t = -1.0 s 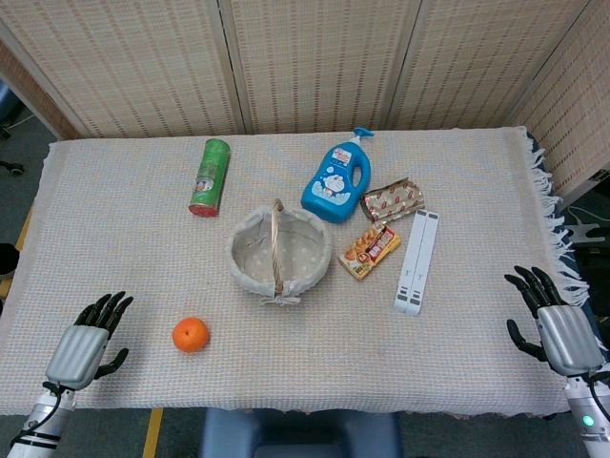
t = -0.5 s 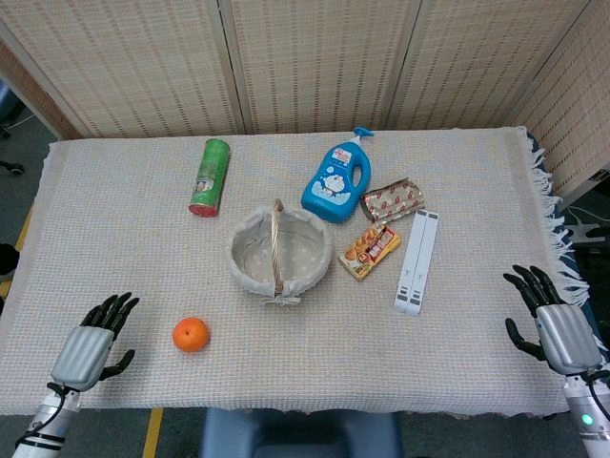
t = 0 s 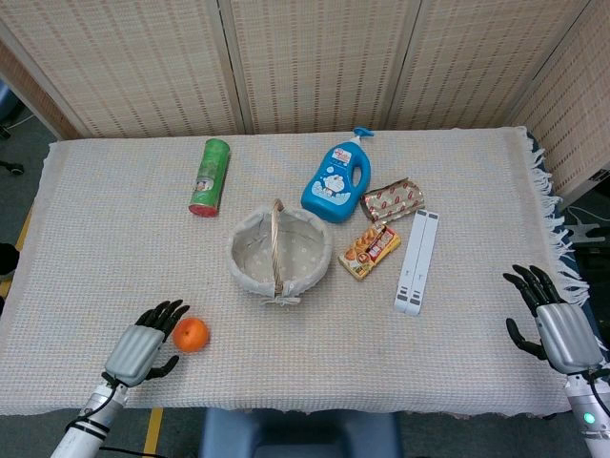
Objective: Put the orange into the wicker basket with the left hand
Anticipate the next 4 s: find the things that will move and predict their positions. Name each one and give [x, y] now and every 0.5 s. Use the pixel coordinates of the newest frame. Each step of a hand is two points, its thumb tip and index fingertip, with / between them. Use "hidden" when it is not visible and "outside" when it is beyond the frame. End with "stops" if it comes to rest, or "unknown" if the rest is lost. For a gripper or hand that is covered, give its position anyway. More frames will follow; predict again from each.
orange: [191, 335] [191, 335] [191, 330] [179, 272] [236, 245] [255, 250] [249, 250] [263, 255] [273, 262]
left robot hand: [177, 357]/[189, 306] [196, 355]/[208, 307] [199, 346]/[205, 312] [190, 287]/[191, 252] [243, 261]/[250, 226] [262, 267]/[269, 223] [249, 266]/[261, 218] [239, 273]/[251, 221] [188, 273]/[200, 229]

